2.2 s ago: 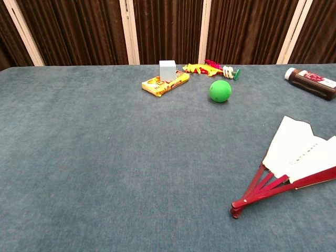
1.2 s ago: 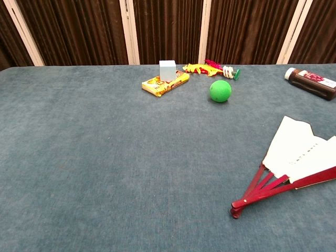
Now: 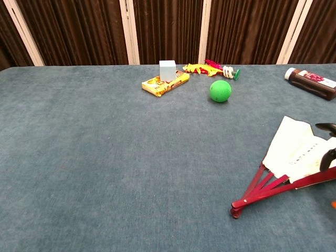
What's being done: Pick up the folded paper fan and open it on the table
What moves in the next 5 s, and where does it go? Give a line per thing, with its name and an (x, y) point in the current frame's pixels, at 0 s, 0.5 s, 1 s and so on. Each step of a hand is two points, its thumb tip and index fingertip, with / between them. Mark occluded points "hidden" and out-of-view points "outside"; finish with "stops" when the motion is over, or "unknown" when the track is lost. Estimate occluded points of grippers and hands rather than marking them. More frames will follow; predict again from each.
red-ribbed paper folding fan: (295, 164) (295, 164) (295, 164) (294, 163) (291, 159) (289, 153) (287, 151) (287, 151) (288, 151) (277, 153) (271, 154)
right robot hand: (332, 204)/(323, 170) (326, 195)/(317, 168) (324, 186)/(318, 165) (319, 182)/(313, 164) (315, 174)/(311, 157) (318, 159)/(315, 142) (312, 153)/(317, 143) (310, 153)/(311, 142) (308, 154)/(304, 140) (297, 168)/(293, 155) (291, 176)/(289, 165)

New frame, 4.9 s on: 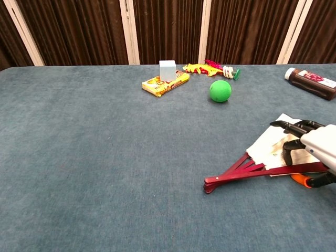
red-ribbed paper folding fan: (271, 154) (270, 154) (283, 140) (288, 135) (285, 135) (282, 116) (261, 89) (226, 59) (187, 51) (156, 58) (138, 59)
left robot hand: outside outside outside outside outside outside (4, 154)/(19, 88) (17, 140)/(35, 74) (36, 130)/(48, 67) (72, 129)/(82, 74) (103, 126)/(110, 82)
right robot hand: (291, 176)/(289, 165) (290, 176)/(290, 166) (301, 148)/(300, 137) (302, 137)/(303, 127) (294, 134)/(301, 126) (288, 105)/(296, 95) (266, 71)/(275, 57) (227, 36)/(236, 19) (186, 26)/(194, 7) (159, 36)/(167, 16) (140, 37)/(149, 18)

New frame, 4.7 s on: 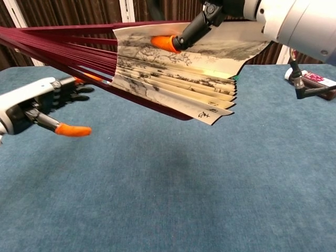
red-ribbed paper folding fan: (147, 62) (131, 57) (114, 65) (123, 58) (128, 56) (134, 54) (143, 46) (147, 40) (159, 43) (168, 50) (172, 55)
left robot hand: (90, 131)/(101, 80) (111, 123)/(116, 83) (126, 112)/(120, 84) (126, 114)/(117, 87) (127, 108)/(114, 89) (124, 102)/(108, 88) (104, 89)/(88, 78) (88, 77)/(72, 67) (80, 72)/(60, 65) (81, 72)/(55, 69) (83, 77)/(59, 73)
right robot hand: (152, 41)/(161, 22) (132, 34)/(141, 15) (111, 40)/(121, 20) (120, 31)/(131, 12) (126, 26)/(138, 7) (139, 19)/(150, 2) (176, 8)/(188, 0) (207, 2)/(219, 0) (229, 9)/(239, 2) (243, 23)/(256, 11) (253, 29)/(266, 17)

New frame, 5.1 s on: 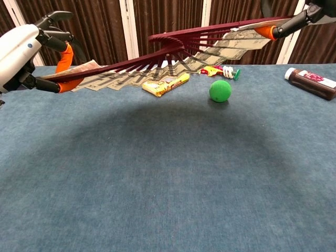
red-ribbed paper folding fan: (173, 56) (181, 65) (185, 68) (188, 72) (189, 80) (168, 103) (157, 116) (146, 127) (140, 131) stops
green ball: (220, 91) (220, 91) (220, 91) (220, 91) (219, 90) (206, 88) (202, 87) (205, 86) (210, 86) stops
left robot hand: (82, 78)/(59, 74) (92, 85)/(72, 81) (92, 89)/(73, 84) (95, 92)/(101, 66) (94, 90)/(89, 77) (87, 96)/(86, 85) (75, 119)/(93, 74) (30, 134)/(65, 81) (1, 141)/(40, 96) outside outside
right robot hand: (255, 30)/(268, 18) (257, 45)/(269, 34) (262, 47)/(275, 38) (264, 55)/(273, 46) (278, 73)/(263, 35) (316, 71)/(287, 29) (324, 68)/(297, 25) (321, 71)/(295, 26) (318, 73)/(293, 27) outside outside

